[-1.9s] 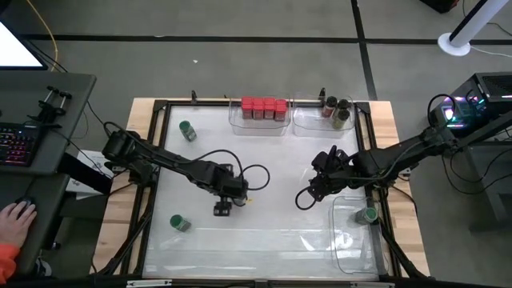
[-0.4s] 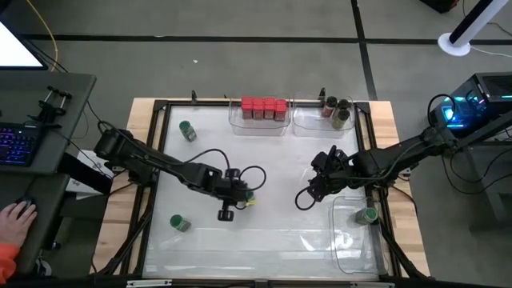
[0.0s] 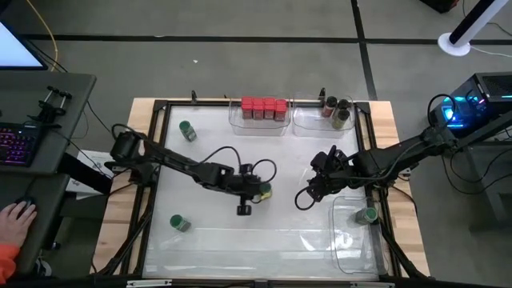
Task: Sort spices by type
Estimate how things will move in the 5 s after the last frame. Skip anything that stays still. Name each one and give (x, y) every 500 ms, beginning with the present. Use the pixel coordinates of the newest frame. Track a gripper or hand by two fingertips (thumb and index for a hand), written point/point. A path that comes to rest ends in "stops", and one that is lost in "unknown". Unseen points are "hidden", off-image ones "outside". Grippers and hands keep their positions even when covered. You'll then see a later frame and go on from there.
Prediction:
green-capped spice jar: (265, 190) (294, 183) (294, 183) (294, 183) hidden (318, 191) hidden hidden hidden (340, 209) (341, 207)
hand on the right: (2, 213)/(15, 203) (2, 213)/(16, 203) (1, 211)/(13, 201) (0, 210)/(11, 200) outside outside (0, 157)/(13, 148) (0, 156)/(13, 148) (0, 156)/(13, 147) (0, 156)/(13, 146) outside
robot's left gripper: (259, 193)/(259, 193) (289, 185)/(289, 185) (257, 169)/(257, 169) (237, 176)/(237, 176) (239, 170)/(239, 170) (240, 155)/(240, 155) (242, 151)/(242, 151) (244, 156)/(244, 156) stops
robot's right gripper: (307, 180)/(317, 168) (302, 182)/(310, 169) (302, 189)/(300, 173) (299, 189)/(292, 175) (297, 187)/(293, 178) (325, 198)/(325, 188) (350, 223)/(351, 211) (343, 216)/(343, 205) (339, 216)/(338, 200) (352, 213)/(350, 194) (375, 212)/(375, 211)

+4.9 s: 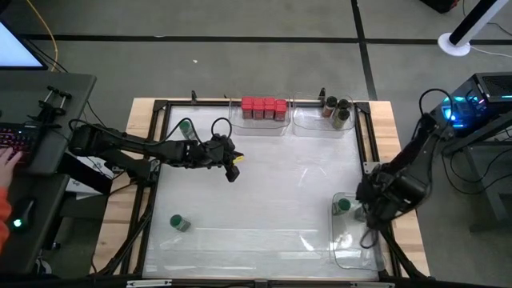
green-capped spice jar: (364, 214) (363, 214) (358, 212) (354, 208) (352, 206) (352, 206) (352, 205) (351, 204) (351, 204) hidden hidden
hand on the right: outside outside outside outside (0, 158)/(6, 147) outside outside outside outside (0, 156)/(11, 145) (0, 162)/(15, 152)
robot's left gripper: (244, 156)/(244, 156) (252, 161)/(252, 161) (253, 166)/(253, 166) (253, 166)/(253, 166) (253, 166)/(253, 166) (252, 166)/(252, 166) (252, 167)/(252, 167) (252, 167)/(252, 167) (251, 167)/(251, 167) (251, 168)/(251, 168) (223, 184)/(223, 185)
robot's right gripper: (372, 210)/(373, 204) (379, 216)/(379, 216) (373, 211)/(373, 211) (367, 204)/(367, 204) (367, 197)/(367, 197) (357, 221)/(357, 221) (350, 215)/(350, 215) (344, 215)/(344, 215) (333, 212)/(333, 212) (333, 215)/(333, 215) (311, 186)/(311, 186)

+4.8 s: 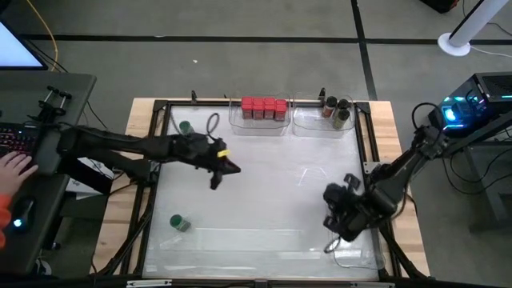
green-capped spice jar: (180, 223) (180, 223) (180, 223) (187, 219) (204, 210) (207, 208) (201, 213) (200, 219) (219, 214) (262, 198) (273, 193)
hand on the right: (0, 162)/(15, 152) (0, 162)/(15, 152) (0, 162)/(15, 153) (1, 174)/(14, 163) (3, 200)/(19, 187) (3, 211)/(20, 198) stops
robot's left gripper: (241, 171)/(241, 171) (195, 227)/(195, 227) (174, 230)/(174, 230) (176, 221)/(176, 221) (197, 205)/(197, 205) (226, 195)/(226, 195) (193, 211)/(193, 211) (199, 210)/(199, 210) (214, 203)/(214, 203) (262, 196)/(262, 196) (277, 181)/(277, 181)
robot's right gripper: (325, 199)/(325, 199) (294, 183)/(294, 183) (285, 177)/(285, 177) (285, 177)/(285, 177) (295, 175)/(295, 175) (300, 169)/(300, 169) (303, 167)/(303, 167) (303, 165)/(303, 165) (303, 165)/(303, 165) (303, 168)/(303, 168) (301, 163)/(301, 163)

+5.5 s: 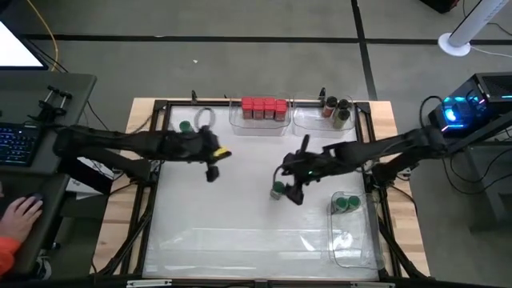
green-capped spice jar: (277, 190) hidden hidden hidden hidden hidden hidden hidden hidden (364, 212) (364, 212)
hand on the left: (2, 196)/(1, 189) (9, 196)/(10, 190) (15, 196)/(20, 191) (19, 196)/(27, 192) stops
robot's left gripper: (232, 154)/(232, 154) (226, 152)/(226, 152) (227, 156)/(227, 156) (234, 146)/(234, 146) (242, 133)/(242, 133) (244, 132)/(244, 132) (244, 134)/(244, 134) (244, 135)/(244, 135) (244, 135)/(244, 135) (244, 136)/(244, 136) (216, 129)/(216, 129)
robot's right gripper: (278, 189)/(282, 174) (270, 197)/(279, 179) (271, 191)/(279, 179) (288, 185)/(292, 175) (343, 197)/(349, 189) (368, 213)/(376, 206) (360, 209)/(364, 200) (360, 206)/(361, 196) (358, 212)/(360, 195) (356, 222)/(360, 206) (310, 185)/(319, 172)

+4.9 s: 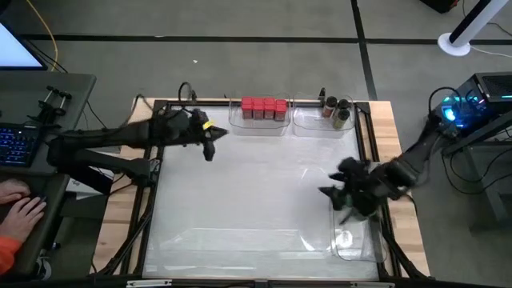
green-capped spice jar: hidden (187, 130) (187, 130) (187, 130) (194, 133) (215, 145) (243, 162) (272, 179) stops
hand on the right: (8, 214)/(29, 198) (8, 214)/(29, 198) (8, 214)/(29, 198) (8, 214)/(28, 197) (3, 184)/(15, 169) (0, 161)/(8, 148) (0, 153)/(8, 140) (0, 146)/(7, 132) (0, 156)/(14, 145) (0, 152)/(2, 141) outside
robot's left gripper: (229, 131)/(229, 131) (186, 111)/(191, 116) (177, 122)/(184, 127) (183, 125)/(183, 125) (187, 127)/(187, 127) (209, 140)/(209, 140) (243, 162)/(243, 162) (272, 174)/(272, 174) (235, 136)/(235, 136) (224, 152)/(224, 152) (226, 153)/(226, 153)
robot's right gripper: (320, 188)/(329, 177) (283, 180)/(290, 166) (282, 181)/(289, 166) (282, 179)/(289, 165) (282, 178)/(289, 164) (282, 178)/(289, 164) (283, 180)/(289, 165) (284, 180)/(290, 166) (276, 184)/(276, 167) (273, 189)/(269, 174) (272, 187)/(270, 177)

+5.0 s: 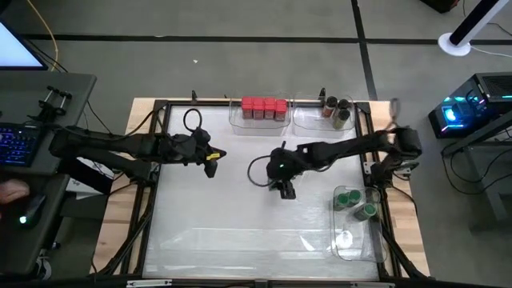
green-capped spice jar: (273, 179) (306, 198) hidden hidden hidden hidden (346, 218) stops
hand on the right: outside (0, 157)/(11, 146) (0, 162)/(8, 150) (0, 163)/(6, 151) (0, 155)/(7, 142) (0, 152)/(10, 141) (0, 155)/(14, 145) (0, 162)/(8, 151) (0, 165)/(3, 154) stops
robot's left gripper: (226, 153)/(226, 153) (241, 140)/(241, 140) (250, 142)/(250, 142) (250, 142)/(250, 142) (250, 142)/(250, 142) (249, 144)/(249, 144) (248, 144)/(248, 144) stops
robot's right gripper: (272, 187)/(270, 177) (310, 207)/(312, 197) (343, 229)/(346, 219) (340, 226)/(342, 216) (336, 224)/(337, 212) (337, 226)/(338, 210) (344, 234)/(344, 225) (346, 229)/(346, 228) (338, 225)/(338, 225) (355, 232)/(355, 232) (358, 212)/(358, 212)

